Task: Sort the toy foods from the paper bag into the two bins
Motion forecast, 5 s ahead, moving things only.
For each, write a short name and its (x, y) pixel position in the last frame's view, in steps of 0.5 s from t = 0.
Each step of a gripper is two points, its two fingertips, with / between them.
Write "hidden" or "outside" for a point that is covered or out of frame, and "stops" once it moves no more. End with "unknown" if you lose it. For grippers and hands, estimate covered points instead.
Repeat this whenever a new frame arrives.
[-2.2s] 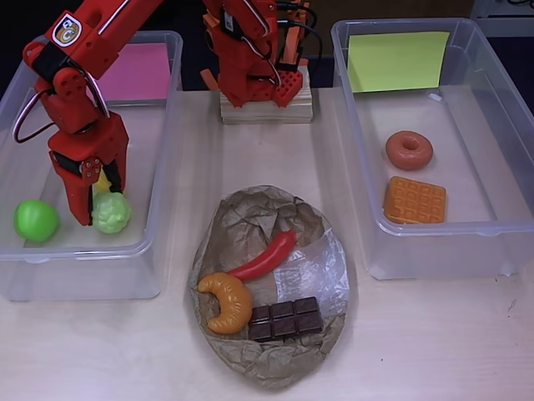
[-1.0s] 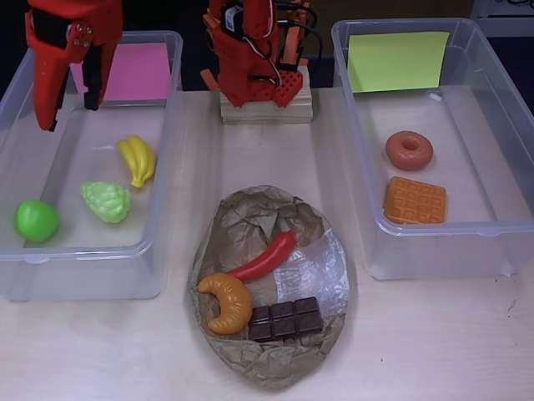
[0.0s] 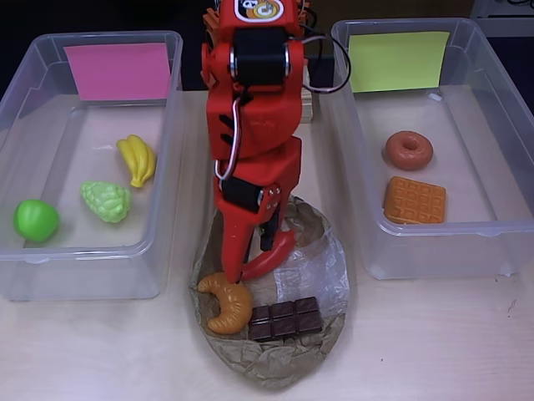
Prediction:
toy croissant: (228, 302) (226, 303) (224, 304) (226, 302) (234, 298) (241, 294) (293, 225) (396, 124) (439, 83) (429, 87) (415, 108)
toy chocolate bar: (285, 319) (284, 319) (283, 319) (284, 318) (289, 315) (293, 312) stops
gripper: (266, 249)/(242, 277) (271, 280)/(242, 310) (259, 289)/(231, 314) (250, 284)/(223, 308) (250, 290)/(227, 308) (254, 287)/(235, 304) (294, 218)/(280, 239) (414, 102)/(403, 119) (455, 64)/(442, 77) (442, 76)/(428, 89) (444, 95)/(425, 112)

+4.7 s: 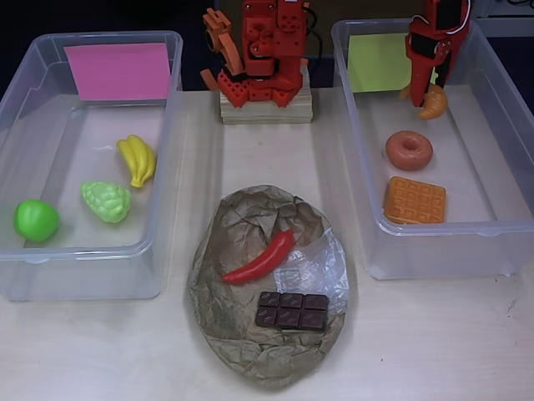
toy croissant: (426, 99) (406, 115) stops
red toy chili pepper: (263, 261) (263, 261) (263, 261) (263, 261) (263, 261) (263, 261) (263, 261) (263, 261) (264, 253) (265, 215) (228, 135)
gripper: (442, 89)/(427, 102) (440, 98)/(420, 115) (448, 61)/(432, 81) (407, 119)/(409, 132) (294, 188)/(291, 190) (292, 253)/(287, 254) (289, 241)/(275, 232) (279, 263)/(261, 252) (279, 277)/(270, 273) (278, 232)/(274, 230) (246, 144)/(240, 143)

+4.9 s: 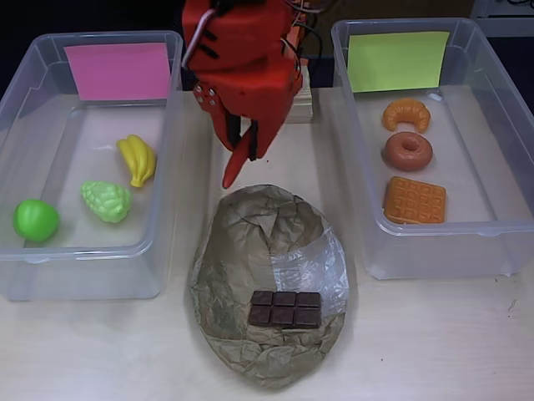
red toy chili pepper: (248, 144) (149, 100) (87, 130) (83, 146) (78, 161) (76, 170) stops
gripper: (257, 159)/(251, 157) (153, 110)/(148, 109) (89, 139)/(86, 137) (86, 164)/(74, 157) (90, 156)/(68, 147) (131, 141)/(108, 136) (255, 213)/(252, 213) (277, 253)/(256, 288) (290, 293)/(285, 317) (291, 295)/(291, 308) (291, 289)/(291, 298)

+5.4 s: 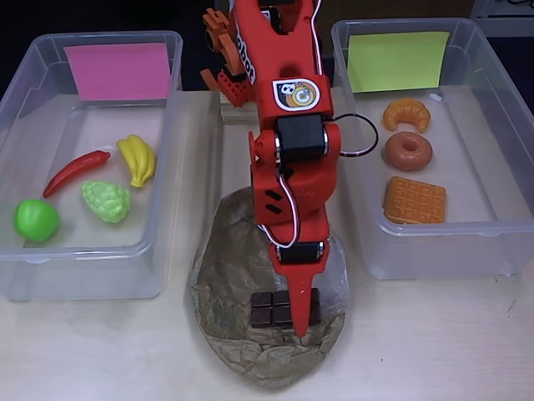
toy chocolate bar: (285, 308) (286, 309) (284, 293) (298, 195) (373, 122) (406, 82) (380, 94) (369, 106) (365, 118) stops
gripper: (295, 285)/(299, 331) (290, 286)/(294, 334) (289, 290)/(292, 312) (307, 192)/(308, 213) (387, 87)/(381, 101) (431, 81)/(420, 93) (392, 100)/(376, 108) (383, 115)/(360, 122) (387, 116)/(352, 129) (401, 98)/(375, 115) (437, 82)/(436, 90)

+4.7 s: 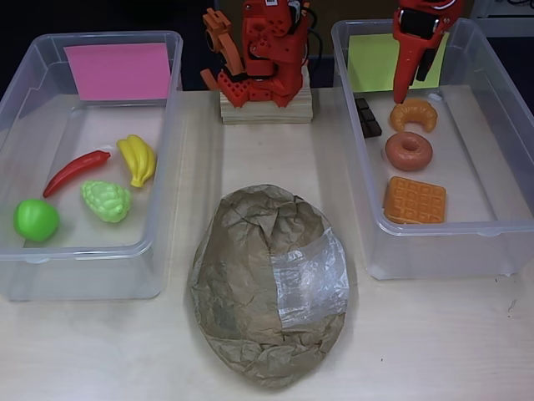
gripper: (421, 81)/(404, 101) (437, 91)/(437, 92) (352, 135)/(352, 135) (259, 154)/(259, 154) (251, 173)/(251, 173) (254, 168)/(254, 168) stops

